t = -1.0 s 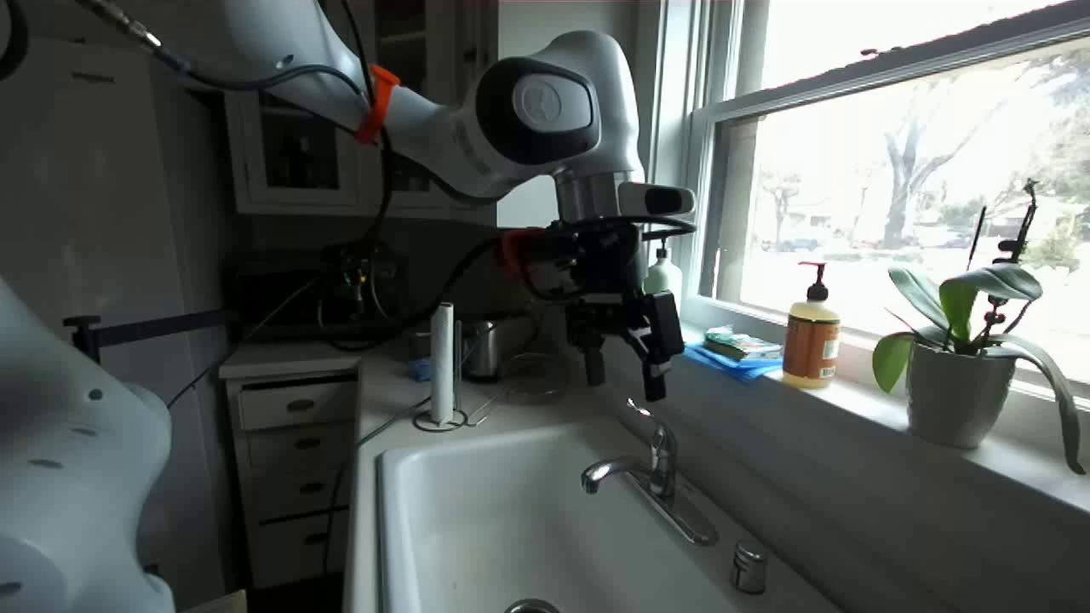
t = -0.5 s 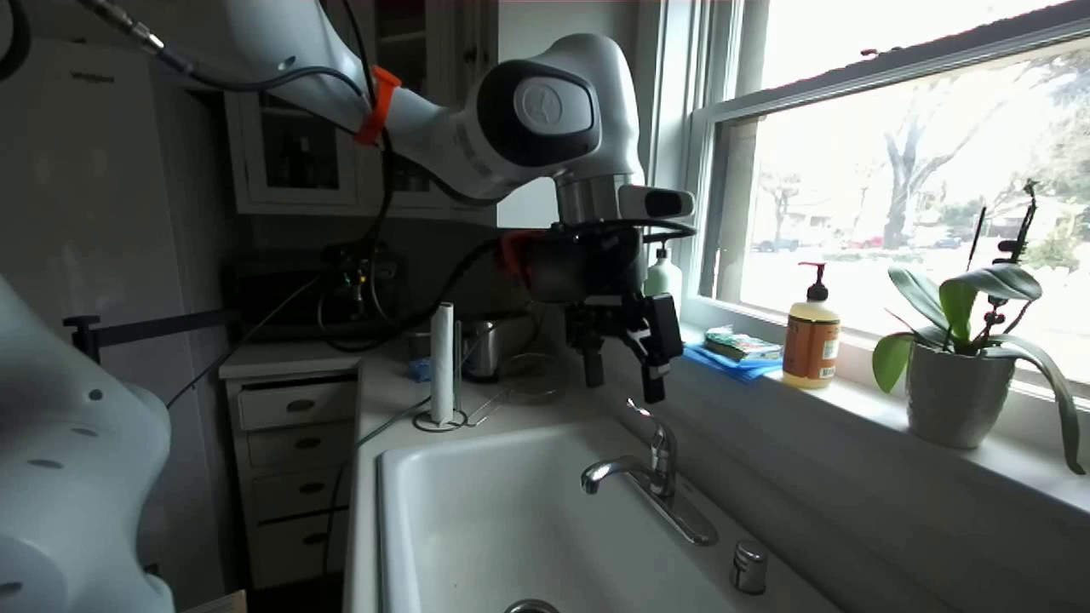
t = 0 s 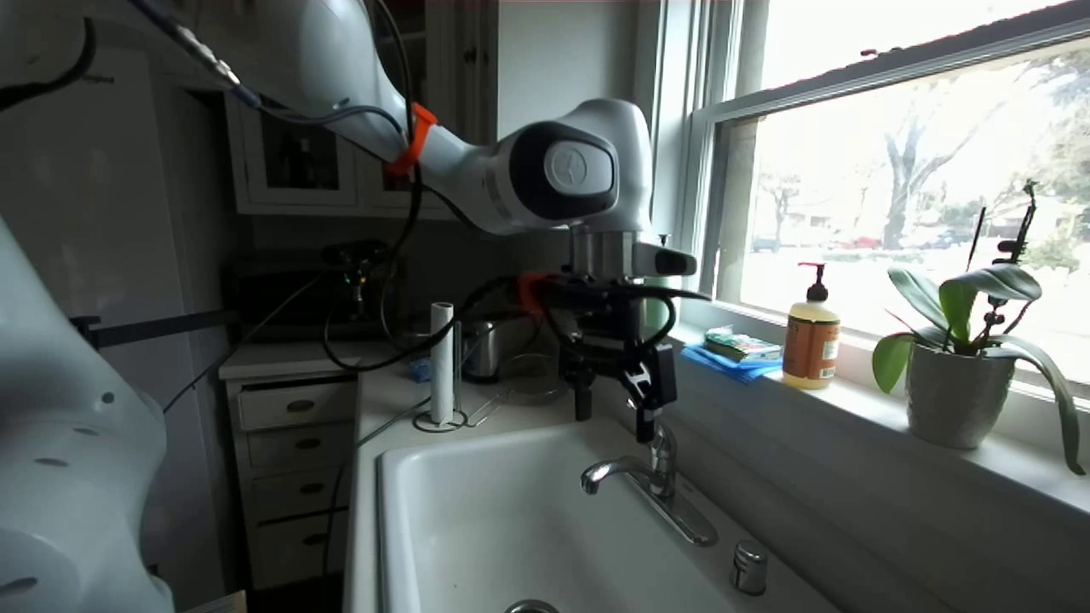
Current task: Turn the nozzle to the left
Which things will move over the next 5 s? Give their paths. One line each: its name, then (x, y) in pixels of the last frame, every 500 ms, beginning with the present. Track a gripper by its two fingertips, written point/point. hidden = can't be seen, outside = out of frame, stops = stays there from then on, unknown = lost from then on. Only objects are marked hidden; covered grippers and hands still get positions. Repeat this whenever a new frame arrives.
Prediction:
chrome faucet spout: (615, 470) (615, 470) (615, 470) (615, 470) (613, 470) (604, 465) (593, 455) (588, 440) (588, 429) stops
gripper: (644, 441)/(587, 420) (637, 471)/(582, 445) (640, 492)/(587, 463) (627, 493)/(578, 464) (609, 487)/(567, 454) (587, 490)/(553, 456) (565, 474)/(540, 443) (556, 458)/(539, 431) (557, 441)/(543, 416) (560, 432)/(547, 409) (560, 423)/(545, 402)

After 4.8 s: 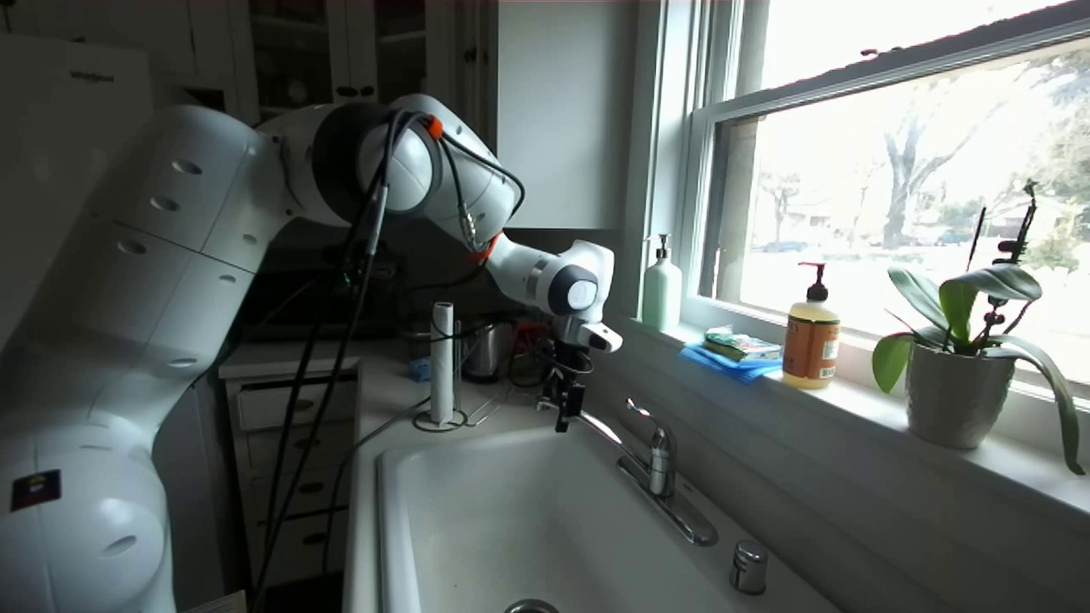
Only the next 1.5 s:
gripper: (561, 429)/(546, 407) (558, 401)/(541, 382) (561, 363)/(541, 350) (556, 332)/(537, 322)

